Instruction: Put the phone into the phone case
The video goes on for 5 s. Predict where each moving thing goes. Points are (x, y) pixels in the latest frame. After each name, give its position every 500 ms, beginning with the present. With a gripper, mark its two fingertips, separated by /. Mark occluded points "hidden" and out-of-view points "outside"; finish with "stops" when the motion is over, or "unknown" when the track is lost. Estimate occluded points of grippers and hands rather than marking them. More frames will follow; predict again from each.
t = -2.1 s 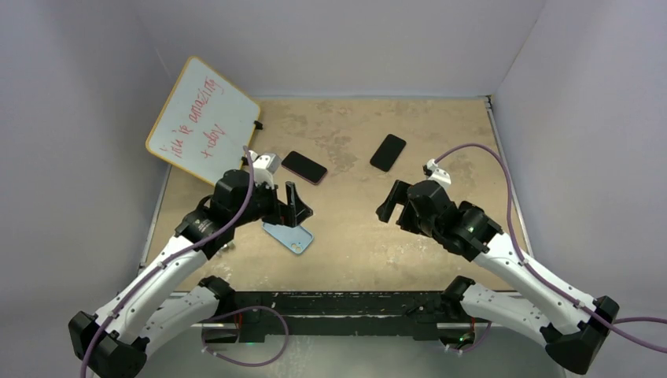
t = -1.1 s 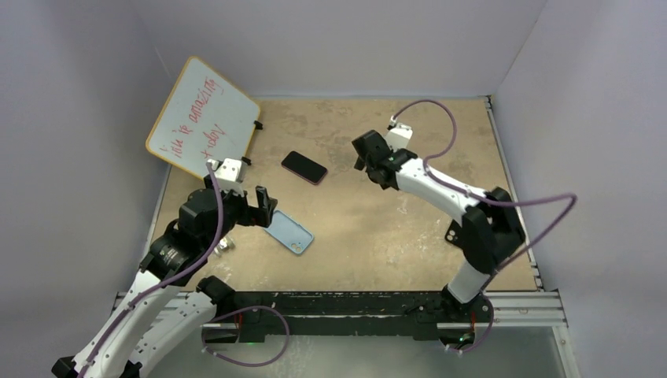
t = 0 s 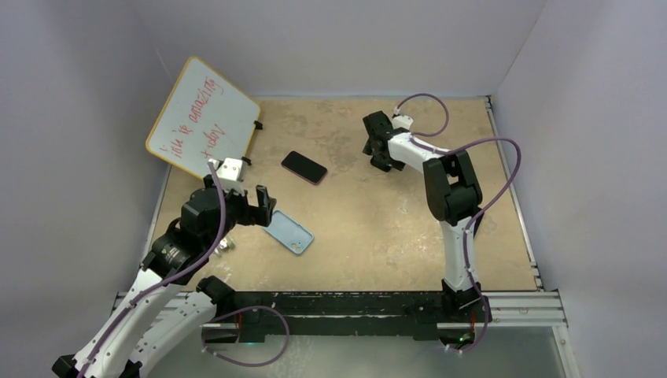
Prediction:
black phone: (388, 152) (388, 152) (389, 175) (390, 198) (391, 214) (391, 214) (389, 216) (373, 229) (349, 237) (317, 238) (310, 238)
light blue phone case: (288, 233) (288, 233) (288, 233) (288, 233) (292, 233) (307, 234) (316, 241) stops
robot's left gripper: (242, 191)/(275, 199) (243, 202)/(275, 201) (255, 234)/(284, 227) (263, 241)/(286, 234) (276, 234)/(288, 231) (292, 237)/(298, 237) (299, 245)/(310, 245) (288, 238)/(311, 234) (280, 229)/(301, 223) (276, 221)/(294, 212) (269, 221)/(288, 213)
robot's right gripper: (376, 153)/(399, 164) (376, 155)/(397, 163) (383, 176)/(403, 182) (381, 216)/(402, 219) (378, 220)/(406, 225) (378, 215)/(404, 219) (380, 216)/(400, 219) (363, 232)/(384, 232) (338, 240)/(359, 236) (306, 242)/(326, 236) (296, 242)/(316, 235)

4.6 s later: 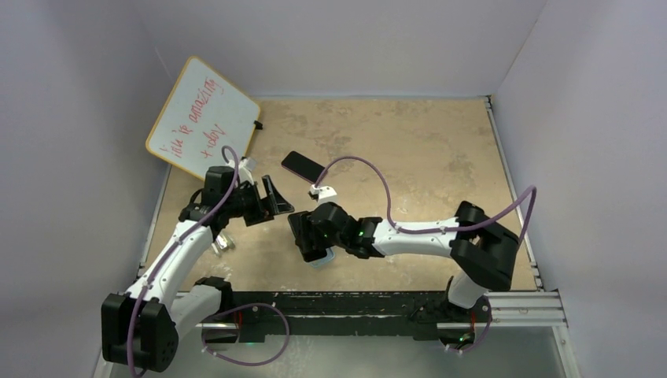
robot's left gripper: (274, 216)/(292, 208) (269, 222)/(288, 214) (270, 223)/(288, 215) (278, 238)/(291, 230) (296, 249)/(303, 244) (298, 247)/(303, 244) (300, 246)/(304, 244) (299, 247)/(306, 243) (292, 252)/(304, 248) (301, 261)/(305, 260) (305, 259)/(309, 257)
robot's right gripper: (299, 240)/(318, 234) (298, 243)/(317, 236) (298, 244)/(323, 235) (309, 237)/(328, 231) (325, 245)/(337, 243) (324, 250)/(334, 247) (322, 252)/(330, 251) (321, 260)/(327, 259) stops

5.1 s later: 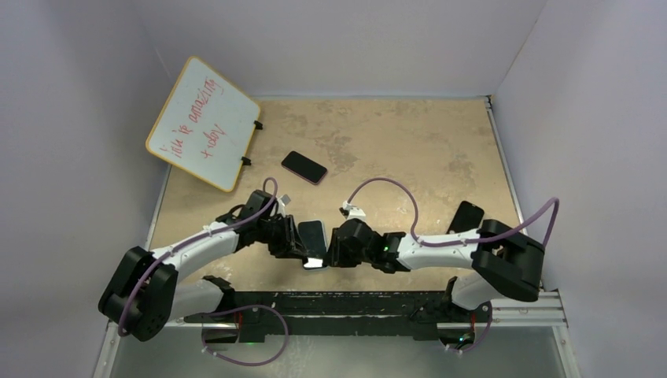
black phone: (312, 244) (313, 244) (313, 245) (312, 245) (311, 244) (313, 240) (320, 230) (324, 228) (323, 229) (325, 233) (324, 237)
light blue phone case: (313, 245) (313, 245) (313, 245) (313, 245) (312, 245) (315, 241) (321, 230) (324, 228) (323, 229) (325, 233) (324, 237)
robot's left gripper: (303, 255)/(308, 253) (298, 244)/(304, 242) (299, 246)/(303, 245) (300, 247)/(303, 246) (299, 248)/(302, 246) (296, 250)/(305, 246) (295, 220)/(313, 220) (307, 212)/(317, 215) (313, 206)/(317, 208) (314, 209)/(314, 209) (315, 212)/(315, 211)
robot's right gripper: (324, 260)/(331, 260) (321, 248)/(334, 248) (312, 247)/(327, 248) (312, 246)/(324, 247) (310, 246)/(320, 247) (314, 246)/(315, 246) (332, 226)/(332, 226) (334, 230)/(335, 230) (332, 231)/(332, 231) (334, 234)/(334, 234) (330, 229)/(331, 229)

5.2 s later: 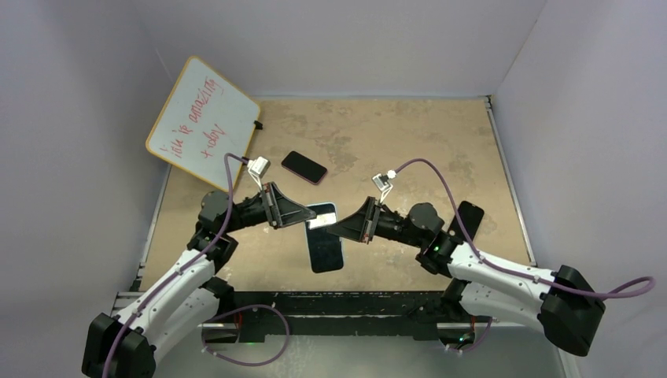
black phone: (324, 238) (326, 225) (333, 215) (333, 215) (333, 216) (331, 219) (324, 227) (324, 221) (324, 216) (323, 219) (324, 225)
light blue phone case: (324, 238) (326, 225) (333, 215) (333, 215) (333, 216) (331, 219) (324, 227) (324, 221) (324, 216) (323, 219) (324, 225)
robot's left gripper: (315, 213)/(316, 213) (315, 217)/(315, 214) (316, 226)/(317, 221) (320, 231)/(320, 226) (322, 231)/(322, 231) (321, 232)/(323, 229) (322, 228)/(323, 228) (322, 220)/(323, 219) (323, 217)/(323, 216) (322, 218)/(322, 217) (323, 224)/(324, 223)
robot's right gripper: (327, 228)/(328, 228) (332, 216)/(332, 216) (340, 209)/(341, 209) (340, 207)/(341, 207) (340, 210)/(340, 210) (338, 214)/(338, 214) (328, 221)/(328, 222) (329, 228)/(333, 230) (328, 237)/(330, 238) (329, 239)/(329, 239) (332, 236)/(337, 242)

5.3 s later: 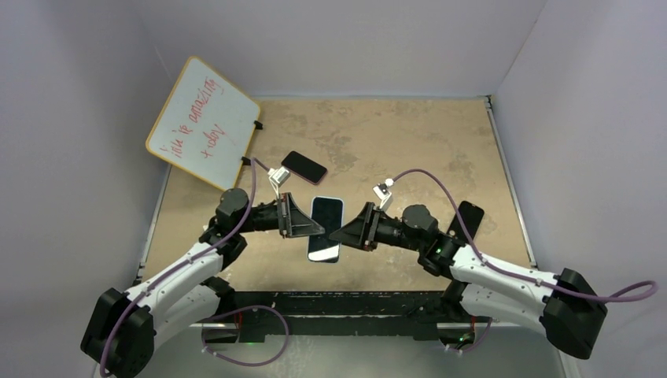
black phone: (325, 230) (326, 223) (334, 209) (336, 210) (336, 212) (334, 211) (327, 226) (325, 231) (326, 223) (326, 221) (338, 220)
light blue phone case: (325, 230) (326, 223) (334, 209) (336, 210) (336, 212) (334, 211) (327, 226) (325, 231) (326, 223) (326, 221) (338, 220)
robot's left gripper: (324, 230)/(324, 229) (322, 229)/(324, 227) (321, 230)/(323, 228) (321, 228)/(323, 227) (317, 230)/(321, 228) (315, 229)/(319, 227) (314, 222)/(323, 218) (322, 220)/(323, 220) (322, 214)/(323, 213) (322, 210)/(323, 209) (308, 211)/(323, 208)
robot's right gripper: (330, 236)/(334, 239) (330, 230)/(330, 230) (337, 214)/(337, 214) (338, 215)/(339, 215) (336, 219)/(337, 219) (336, 218)/(337, 219) (332, 233)/(332, 233) (328, 238)/(330, 239) (328, 240)/(333, 241) (333, 246)/(333, 246) (340, 241)/(340, 241)

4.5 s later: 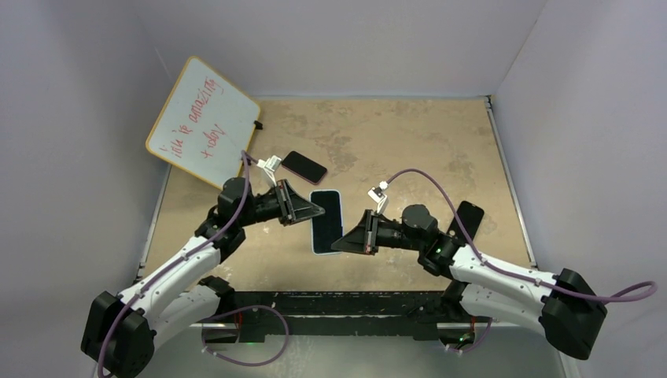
black phone: (326, 221) (338, 220) (359, 183) (379, 165) (384, 166) stops
light blue phone case: (326, 221) (338, 220) (360, 183) (380, 165) (385, 166) stops
robot's left gripper: (322, 210)/(323, 209) (308, 210)/(323, 208) (288, 209)/(311, 215) (280, 207)/(305, 214) (277, 207)/(303, 214) stops
robot's right gripper: (333, 246)/(333, 246) (340, 241)/(340, 241) (362, 202)/(363, 202) (384, 179)/(384, 179) (389, 175)/(399, 179) (420, 180)/(431, 186) (444, 204)/(455, 211) (452, 214)/(460, 220) (450, 218)/(454, 221) stops

